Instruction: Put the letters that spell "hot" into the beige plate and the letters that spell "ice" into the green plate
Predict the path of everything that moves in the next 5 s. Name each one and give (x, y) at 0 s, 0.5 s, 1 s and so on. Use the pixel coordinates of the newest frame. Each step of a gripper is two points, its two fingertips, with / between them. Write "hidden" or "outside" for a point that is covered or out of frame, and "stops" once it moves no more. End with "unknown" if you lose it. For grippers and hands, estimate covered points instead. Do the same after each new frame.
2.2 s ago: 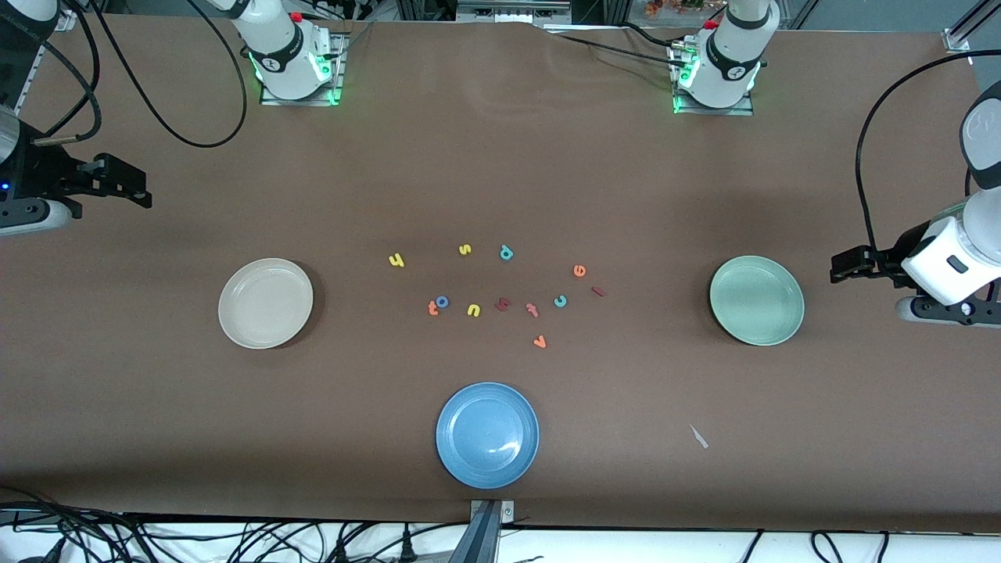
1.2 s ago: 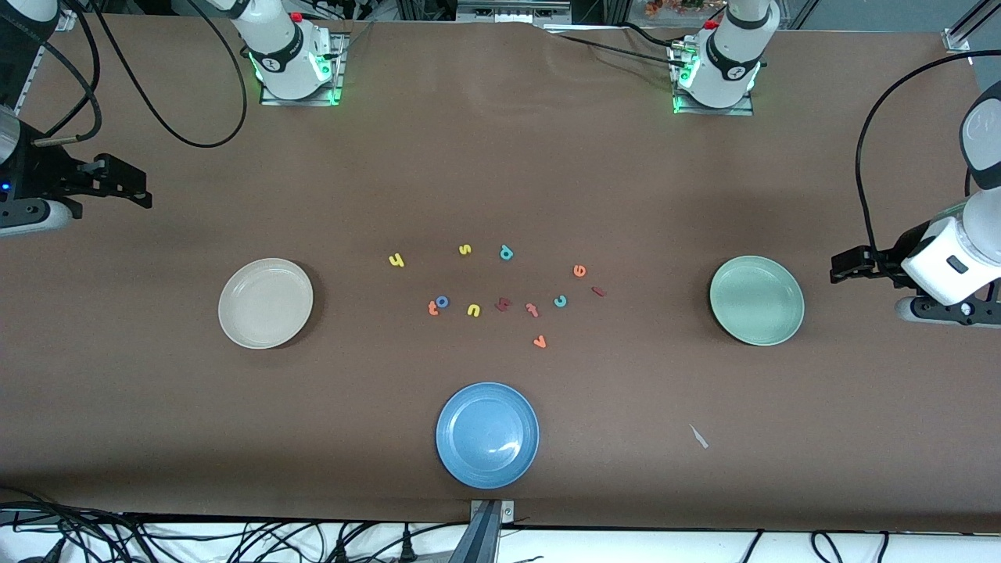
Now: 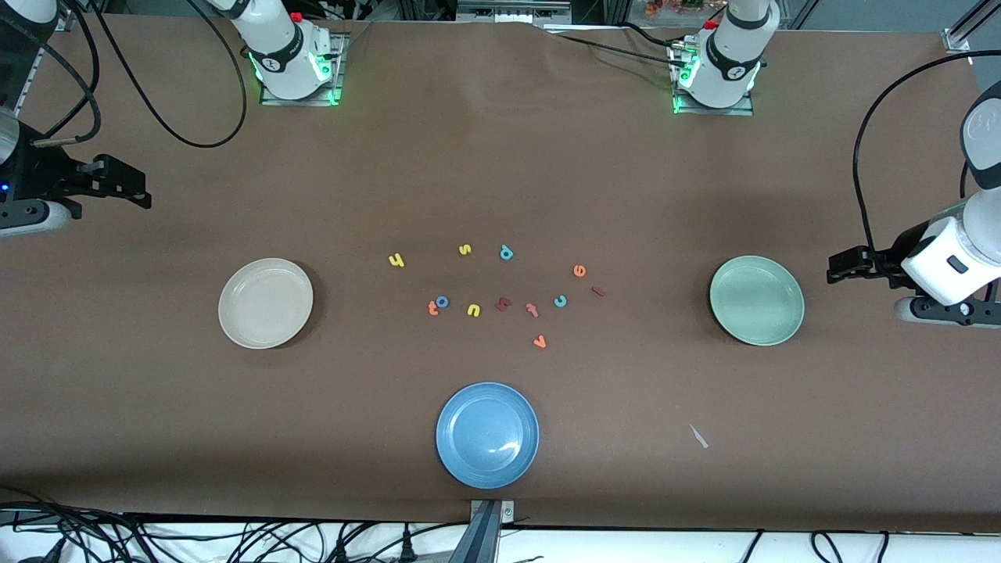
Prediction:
robot's left gripper: (830, 278)/(887, 282) (830, 278)/(887, 282) (830, 278)/(887, 282) (829, 278)/(886, 282) (786, 285)/(837, 281) (692, 306)/(735, 286) (628, 329)/(657, 297) (604, 322)/(628, 291) (593, 308)/(610, 288) (592, 303)/(606, 284) (592, 299)/(602, 287)

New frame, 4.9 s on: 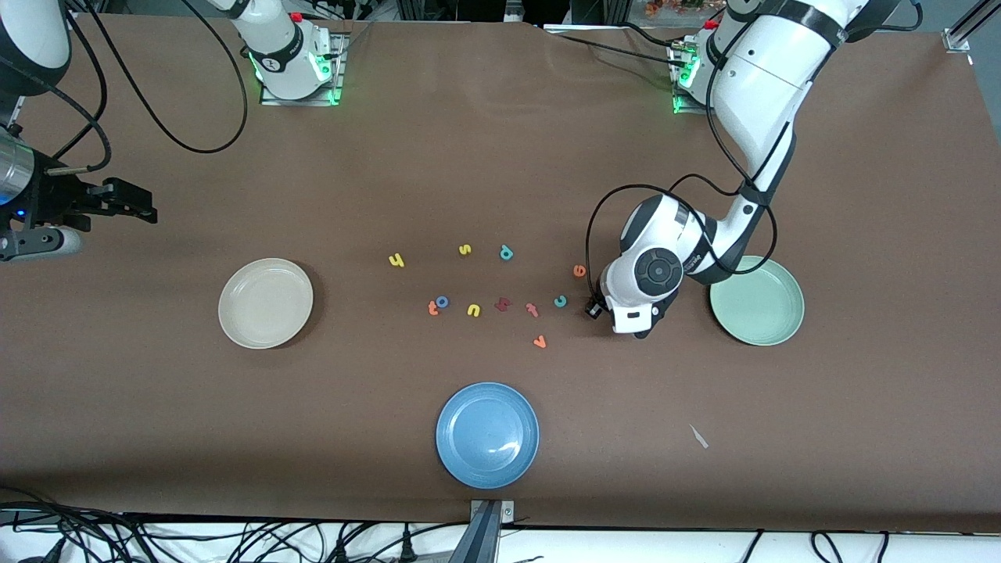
robot's left gripper: (593, 299)/(603, 286) (594, 296)/(599, 289) (604, 301)/(606, 298) (704, 302)/(707, 300) (756, 304)/(759, 303) (745, 317)/(771, 305) (674, 317)/(712, 297) (590, 293)/(625, 275) (574, 276)/(608, 262) (569, 275)/(596, 263) (571, 276)/(591, 268)
robot's right gripper: (93, 225)/(154, 218) (144, 245)/(200, 234) (175, 266)/(229, 254) (272, 263)/(321, 256) (332, 258)/(377, 257) (376, 267)/(418, 269) (396, 295)/(437, 297) (409, 311)/(449, 312) (408, 313)/(445, 314) (414, 315)/(439, 316) (422, 316)/(432, 316)

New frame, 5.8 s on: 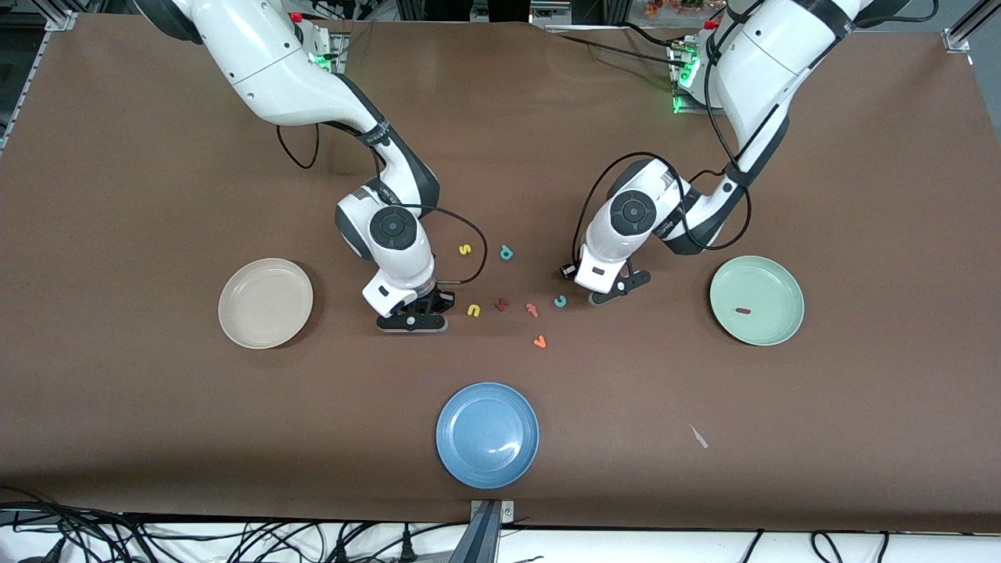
robot's left gripper: (576, 275)/(586, 271) (634, 303)/(644, 298) (756, 312)/(768, 308) (768, 307)/(788, 301) (735, 326)/(774, 311) (621, 321)/(656, 297) (568, 321)/(597, 294) (555, 318)/(581, 293) (553, 311)/(572, 293) (552, 310)/(568, 294) (557, 308)/(564, 301)
robot's right gripper: (424, 316)/(430, 316) (401, 310)/(407, 310) (319, 296)/(325, 295) (262, 284)/(269, 282) (251, 284)/(282, 275) (309, 273)/(339, 266) (359, 264)/(391, 257) (381, 265)/(413, 255) (384, 267)/(415, 254) (391, 264)/(414, 254) (399, 262)/(408, 257)

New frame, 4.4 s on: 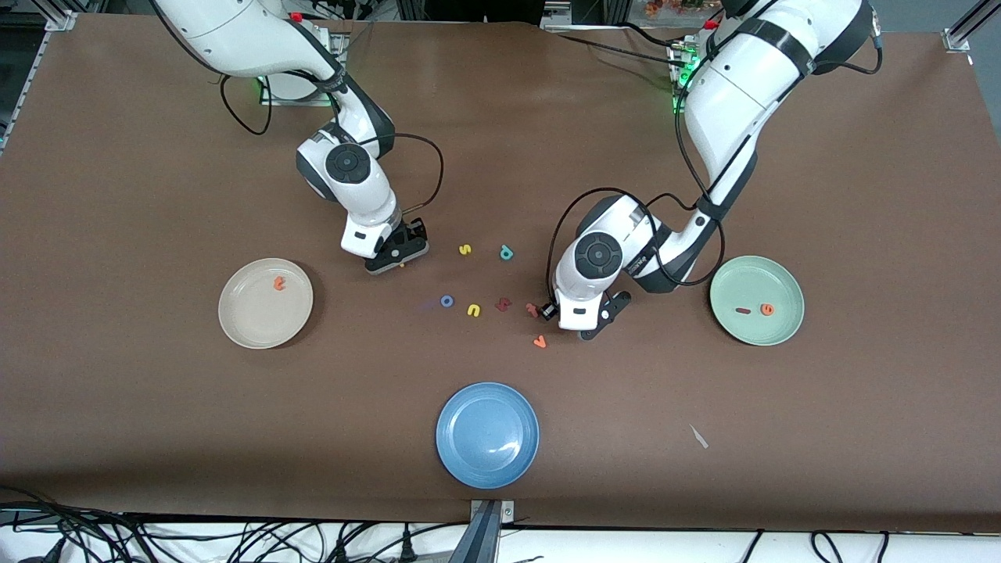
yellow letter h: (399, 261) (406, 260) (378, 275) hidden hidden hidden (294, 296) stops
robot's left gripper: (551, 310)/(568, 294) (556, 307)/(563, 300) (586, 334)/(594, 326) (707, 329)/(717, 322) (775, 305)/(786, 301) (763, 302)/(788, 294) (800, 330)/(844, 315) (834, 310)/(889, 301) (854, 291)/(913, 289) (846, 270)/(910, 272) (839, 267)/(903, 270)
robot's right gripper: (388, 264)/(416, 252) (399, 262)/(409, 257) (365, 278)/(375, 273) (280, 287)/(290, 281) (266, 288)/(277, 282) (280, 295)/(293, 288) (278, 298)/(307, 283) (367, 292)/(397, 282) (434, 297)/(464, 288) (434, 301)/(460, 292) (437, 304)/(460, 296)

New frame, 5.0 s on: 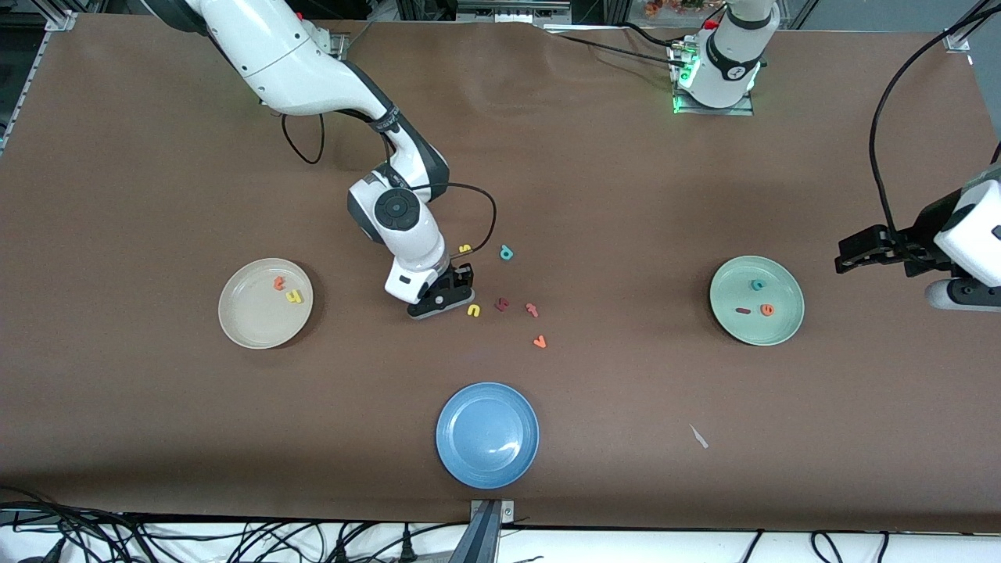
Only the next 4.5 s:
robot's right gripper: (437, 304)/(460, 296) (443, 304)/(455, 300) (372, 316)/(384, 310) (246, 287)/(258, 280) (239, 289)/(257, 278) (232, 293)/(259, 276) (218, 267)/(250, 253) (180, 210)/(219, 197) (109, 168)/(167, 157) (96, 182)/(160, 172)

